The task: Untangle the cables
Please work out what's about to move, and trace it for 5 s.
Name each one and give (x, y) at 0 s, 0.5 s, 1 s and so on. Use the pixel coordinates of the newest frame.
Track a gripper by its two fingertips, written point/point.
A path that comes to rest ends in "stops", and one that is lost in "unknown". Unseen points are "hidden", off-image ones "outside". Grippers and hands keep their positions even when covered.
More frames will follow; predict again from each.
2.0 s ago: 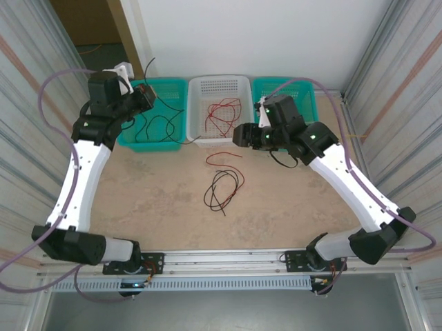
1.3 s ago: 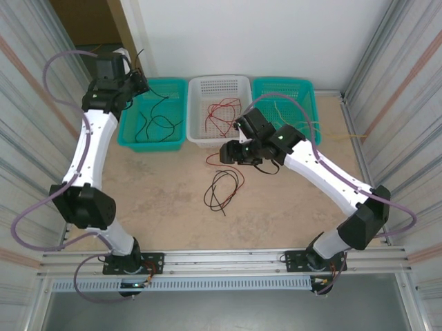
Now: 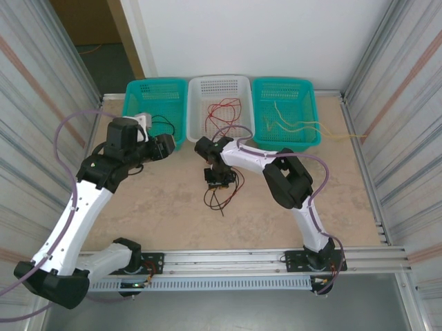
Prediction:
black cable: (220, 192) (222, 190) (204, 181) (202, 167) (205, 160) (212, 149) (208, 142) (200, 136) (193, 131) (191, 129) (190, 126)
black cable: (222, 188) (224, 187) (205, 188) (204, 178) (211, 172) (219, 163) (220, 162) (220, 163) (218, 162) (214, 162) (214, 167)
red cable: (228, 172) (228, 172) (220, 171) stops
robot's left gripper: (158, 144)/(172, 141) (165, 147)/(179, 144) (188, 152)/(199, 153) (202, 145)/(210, 148) (207, 144)/(210, 144) (202, 123)/(203, 123) (202, 121)/(203, 120) (194, 113)/(195, 112) (190, 109)/(191, 109) (194, 109)/(194, 109) (193, 106)/(193, 106)
robot's right gripper: (214, 188)/(219, 188) (214, 183)/(215, 183) (204, 147)/(205, 147) (201, 116)/(202, 116) (203, 111)/(203, 111) (217, 131)/(230, 135) (206, 146)/(221, 146) (216, 167)/(221, 167) (220, 172)/(232, 171) (222, 136)/(237, 140) (210, 141)/(223, 146)

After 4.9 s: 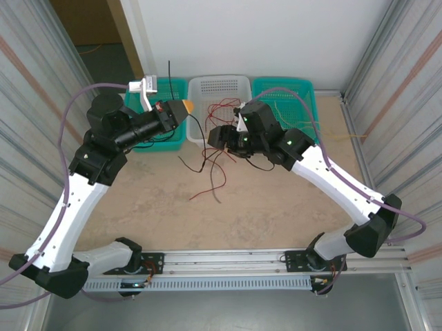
black cable: (189, 126) (191, 124) (191, 122) (191, 122) (189, 124) (177, 121) (161, 112) (158, 104) (157, 91) (156, 86) (158, 98)
black cable: (214, 168) (216, 167) (217, 166) (218, 165) (224, 167) (234, 173) (236, 175) (226, 162) (224, 159) (219, 159) (214, 160)
robot's left gripper: (193, 106)/(193, 106) (193, 106)/(193, 106) (193, 105)/(194, 104) (195, 105)/(195, 105) (195, 106)/(195, 106) (163, 99)/(164, 99) (144, 75)/(144, 75) (142, 58)/(142, 58) (136, 40)/(137, 40) (133, 35)/(133, 34) (133, 60)/(144, 51)
robot's right gripper: (210, 140)/(222, 144) (216, 139)/(231, 147) (222, 138)/(238, 149) (214, 141)/(228, 153) (220, 149)/(220, 150) (241, 172)/(241, 173) (235, 165)/(235, 165) (233, 157)/(233, 157) (229, 154)/(230, 154) (222, 154)/(223, 154) (219, 157)/(219, 157)

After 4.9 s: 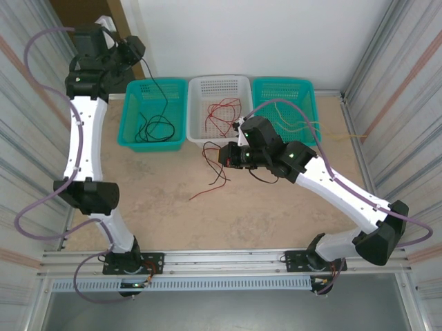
black cable: (157, 97) (158, 105) (158, 113) (159, 121) stops
black cable: (215, 163) (211, 148) (206, 134) (202, 119) (200, 117) (200, 119) (200, 119) (198, 123) (192, 125) (183, 127) (171, 124)
robot's left gripper: (133, 50)/(140, 44) (141, 88)/(152, 77) (179, 124)/(189, 120) (189, 129)/(197, 126) (194, 129)/(198, 126) (194, 127)/(194, 127) (192, 128)/(196, 126) (195, 127)/(195, 127) (177, 132)/(177, 132) (168, 131)/(168, 131) (138, 119)/(139, 119)
robot's right gripper: (219, 157)/(219, 157) (217, 149)/(217, 149) (218, 128)/(218, 128) (213, 113)/(213, 113) (210, 111)/(210, 111) (210, 111)/(210, 111) (210, 111)/(210, 112) (208, 114)/(208, 114) (220, 125)/(220, 125) (212, 148)/(218, 148) (222, 151)/(237, 150)

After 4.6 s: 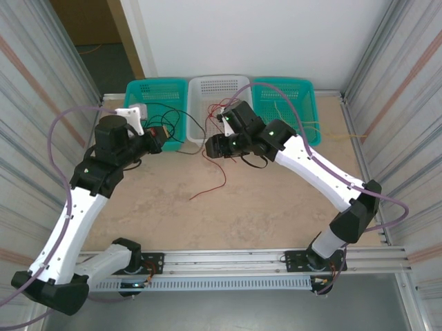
black cable: (181, 127) (169, 123) (156, 119) (144, 114) (140, 126) stops
red cable: (216, 170) (216, 170) (216, 170) (216, 170) (216, 170) (216, 170) (216, 170) (216, 169) (208, 164) (200, 160) (197, 153)
robot's left gripper: (165, 130)/(166, 130) (134, 117)/(134, 117) (134, 96)/(134, 95) (125, 101)/(133, 93) (126, 124)/(140, 113) (152, 156)/(165, 151) (161, 168)/(173, 163) (162, 168)/(174, 164) (169, 171)/(181, 167) (192, 175)/(204, 174) (199, 172)/(210, 171)
robot's right gripper: (210, 149)/(222, 148) (223, 154)/(238, 153) (219, 159)/(234, 157) (219, 161)/(233, 159) (214, 164)/(229, 162) (220, 178)/(230, 176) (221, 175)/(228, 173) (225, 174)/(225, 174) (223, 179)/(223, 179) (211, 163)/(212, 163) (210, 154)/(210, 154)

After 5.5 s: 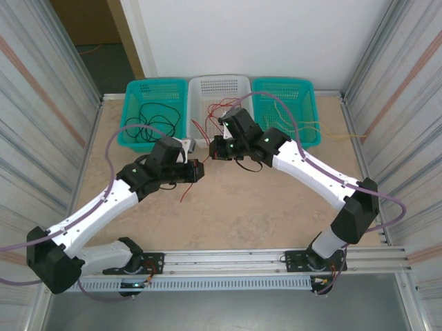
red cable: (199, 155) (195, 160) (201, 142) (207, 124) (228, 95) (231, 91) (231, 103) (227, 124) (225, 120) stops
robot's left gripper: (204, 170)/(204, 170) (200, 169)/(200, 170) (188, 164)/(190, 164) (174, 168)/(193, 167) (155, 163)/(179, 162) (154, 163)/(178, 163) (157, 164)/(182, 164) (157, 164)/(182, 164) (158, 162)/(184, 161) (159, 165)/(184, 164) (155, 166)/(180, 164)
robot's right gripper: (211, 151)/(211, 151) (205, 156)/(205, 156) (198, 147)/(198, 147) (215, 120)/(216, 120) (239, 87)/(239, 87) (241, 82)/(241, 82) (238, 93)/(239, 93) (235, 90)/(242, 92) (240, 97)/(252, 99) (210, 157)/(221, 156) (213, 151)/(213, 151)

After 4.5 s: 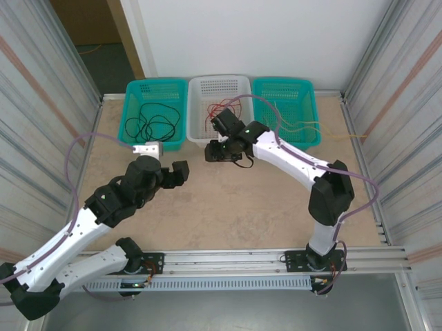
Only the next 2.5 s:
robot's left gripper: (159, 165)/(184, 164) (156, 166)/(181, 164) (140, 162)/(166, 156) (107, 165)/(133, 157) (106, 173)/(129, 163) (129, 158)/(152, 156)
robot's right gripper: (210, 156)/(221, 156) (213, 151)/(213, 151) (221, 132)/(236, 133) (286, 151)/(313, 153) (307, 165)/(331, 170) (297, 152)/(319, 155)

